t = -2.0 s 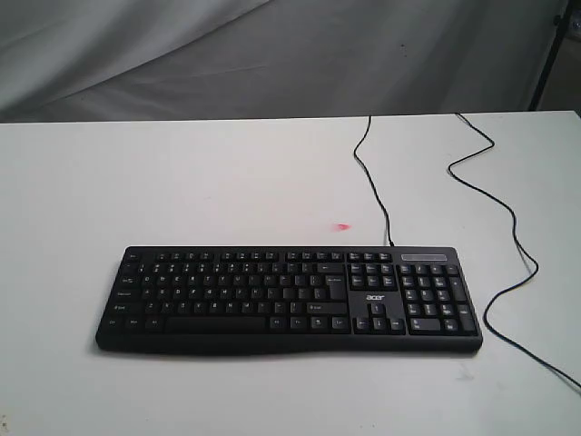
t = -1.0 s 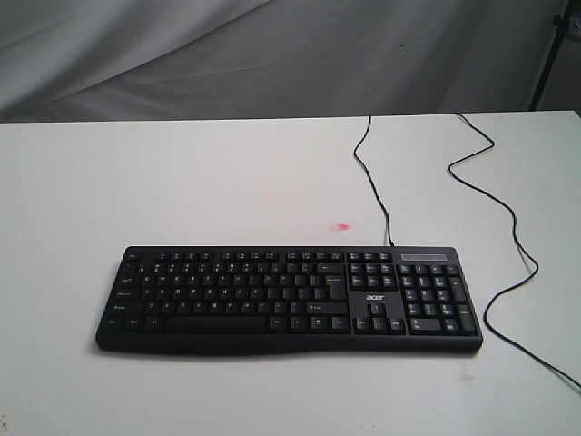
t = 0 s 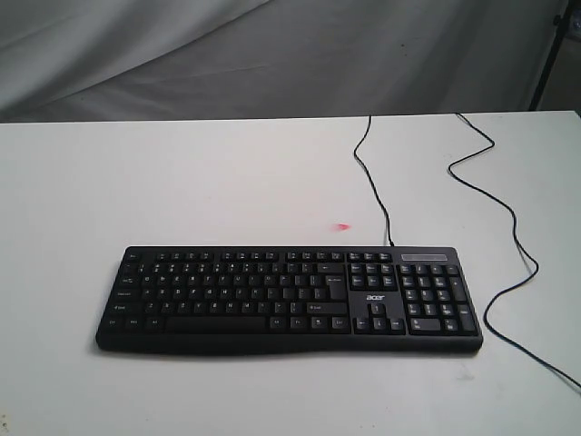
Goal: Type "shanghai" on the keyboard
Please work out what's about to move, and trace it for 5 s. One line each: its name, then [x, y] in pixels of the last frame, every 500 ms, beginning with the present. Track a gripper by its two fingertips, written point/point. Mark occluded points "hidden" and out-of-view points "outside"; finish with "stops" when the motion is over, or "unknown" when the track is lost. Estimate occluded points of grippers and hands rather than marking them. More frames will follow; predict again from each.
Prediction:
robot's right gripper: outside outside outside outside outside outside outside outside outside outside [309, 49]/[309, 49]

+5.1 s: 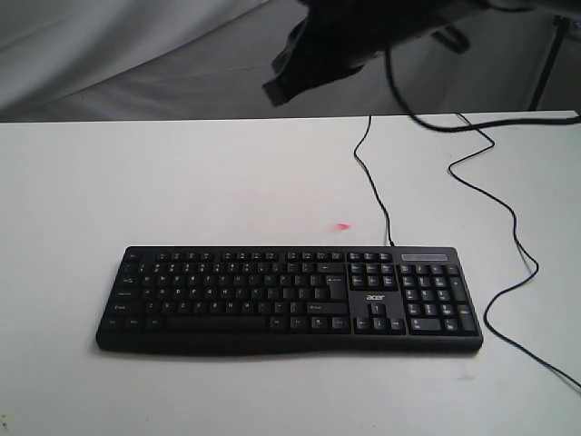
robot's right gripper: [278, 77]/[278, 77] [189, 250]/[189, 250] [166, 244]/[166, 244] [139, 270]/[139, 270] [147, 283]/[147, 283] [149, 282]/[149, 282] [153, 287]/[153, 287] [153, 288]/[153, 288] [153, 289]/[153, 289] [154, 290]/[154, 290] [156, 296]/[156, 296]

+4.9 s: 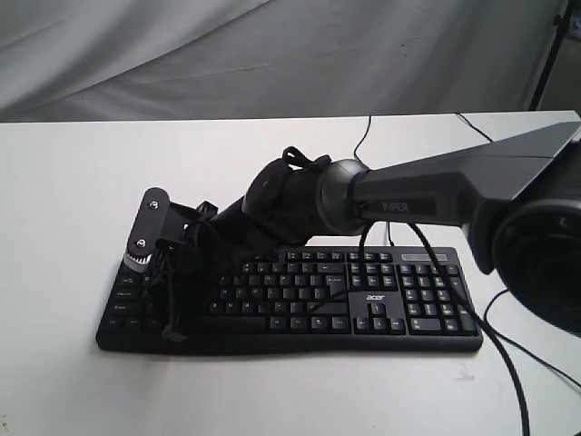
robot's right gripper: [155, 292]/[155, 292] [147, 280]/[147, 280] [162, 280]/[162, 280] [200, 279]/[200, 279] [218, 281]/[218, 281] [214, 284]/[214, 284] [214, 286]/[214, 286] [216, 293]/[216, 293] [217, 293]/[217, 293] [218, 291]/[218, 291] [215, 283]/[215, 283]

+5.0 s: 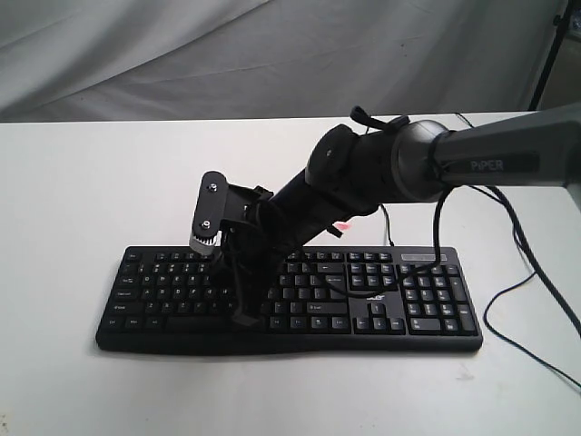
robot's right gripper: [215, 283]/[215, 283] [151, 278]/[151, 278] [139, 288]/[139, 288] [135, 291]/[135, 291] [139, 297]/[139, 297] [140, 296]/[140, 296] [139, 281]/[139, 281] [161, 282]/[161, 282] [215, 281]/[215, 281] [215, 293]/[215, 293] [218, 302]/[218, 302]

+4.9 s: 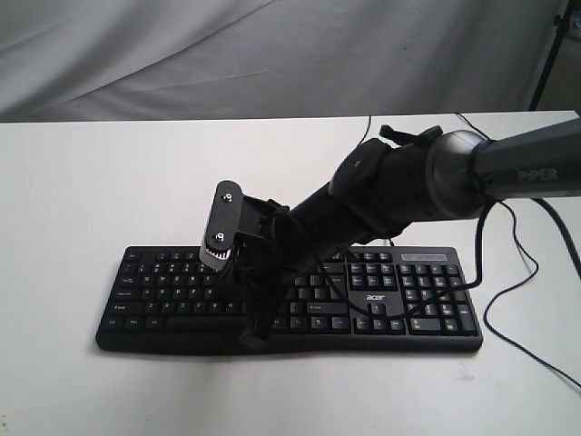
robot's right gripper: [218, 299]/[218, 299] [220, 300]/[220, 300] [221, 303]/[221, 303] [221, 303]/[221, 303] [221, 306]/[221, 306] [215, 288]/[215, 288] [193, 280]/[193, 280] [199, 282]/[199, 282] [202, 293]/[202, 293] stops

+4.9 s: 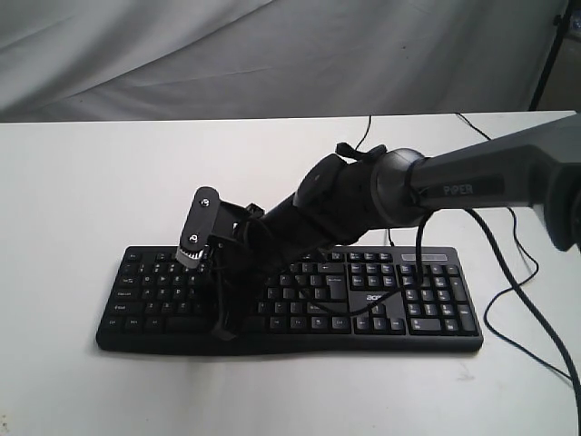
robot's right gripper: [202, 294]/[202, 294] [201, 287]/[201, 287] [215, 287]/[215, 287] [217, 291]/[217, 291] [218, 294]/[218, 294] [211, 276]/[211, 276] [171, 284]/[171, 284] [132, 284]/[132, 284] [136, 289]/[136, 289] [139, 292]/[139, 292] [140, 295]/[140, 295]

